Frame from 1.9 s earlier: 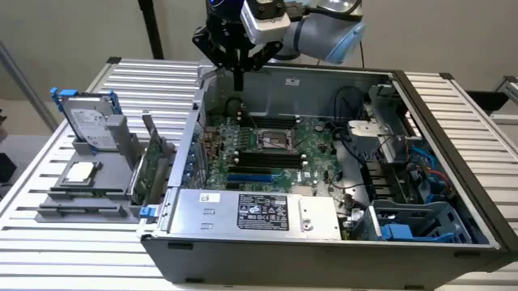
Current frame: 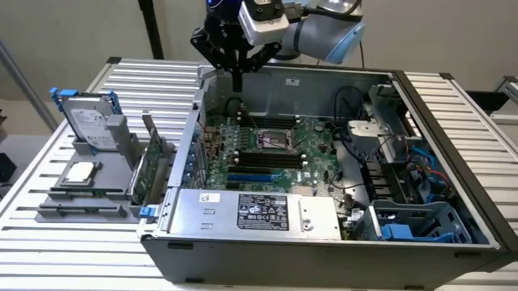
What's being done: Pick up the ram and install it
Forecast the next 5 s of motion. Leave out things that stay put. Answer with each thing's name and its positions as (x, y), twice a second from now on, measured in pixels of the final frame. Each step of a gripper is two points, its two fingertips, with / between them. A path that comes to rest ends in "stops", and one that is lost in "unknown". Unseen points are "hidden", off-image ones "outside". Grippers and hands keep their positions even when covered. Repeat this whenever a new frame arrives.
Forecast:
gripper: (237, 88)/(237, 88) (225, 91)/(225, 91) (211, 94)/(211, 94) (196, 96)/(196, 96) (181, 98)/(181, 98) (165, 100)/(165, 100) (151, 102)/(151, 102) (136, 104)/(136, 104) (123, 107)/(123, 107) (110, 110)/(110, 110) (97, 113)/(97, 113)

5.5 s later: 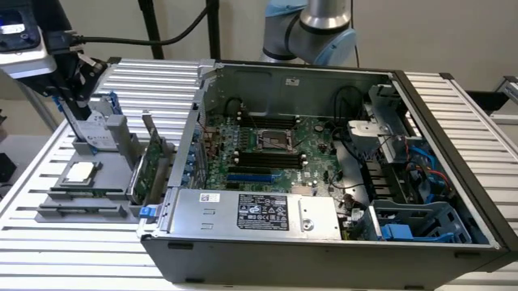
gripper: (85, 117)/(85, 117) (76, 121)/(76, 121) (66, 126)/(66, 126) (57, 130)/(57, 130) (52, 131)/(52, 131) stops

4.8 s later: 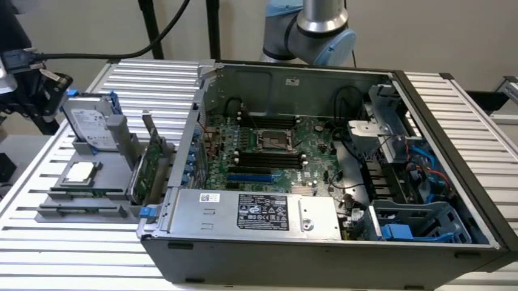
gripper: (52, 131)/(52, 131) (53, 132)/(53, 132) (53, 132)/(53, 132) (54, 133)/(54, 133) (54, 134)/(54, 134) (55, 135)/(55, 135) (56, 137)/(56, 137) (57, 139)/(57, 139) (57, 141)/(57, 141) (58, 143)/(58, 143) (60, 145)/(60, 145)

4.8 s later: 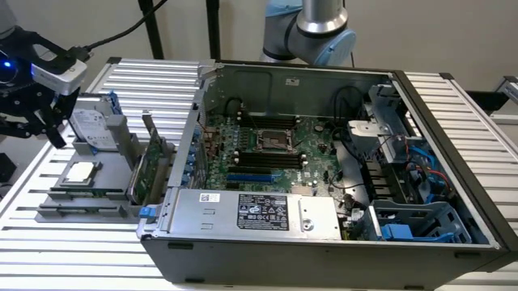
gripper: (59, 145)/(59, 145) (60, 147)/(60, 147) (62, 149)/(62, 149) (63, 151)/(63, 151) (64, 153)/(64, 153) (65, 155)/(65, 155) (66, 157)/(66, 157) (67, 159)/(67, 159) (67, 163)/(67, 163) (65, 170)/(65, 170) (64, 178)/(64, 178)

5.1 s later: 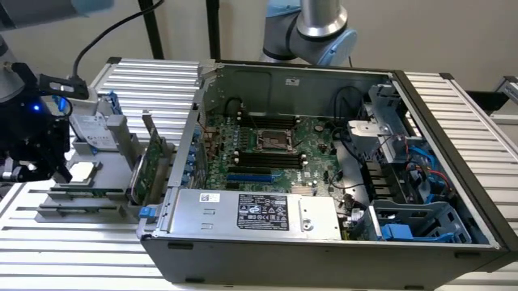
gripper: (65, 177)/(63, 181) (74, 159)/(49, 202) (76, 162)/(53, 205) (78, 166)/(56, 208) (80, 169)/(59, 211) (82, 172)/(61, 214) (84, 176)/(63, 218) (85, 179)/(65, 222) (87, 182)/(68, 225) (89, 185)/(70, 228) (90, 186)/(71, 229)

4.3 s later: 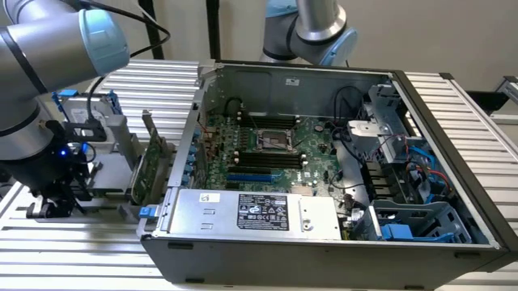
gripper: (88, 184)/(70, 227) (90, 186)/(71, 229) (89, 188)/(72, 227) (84, 210)/(84, 210) stops

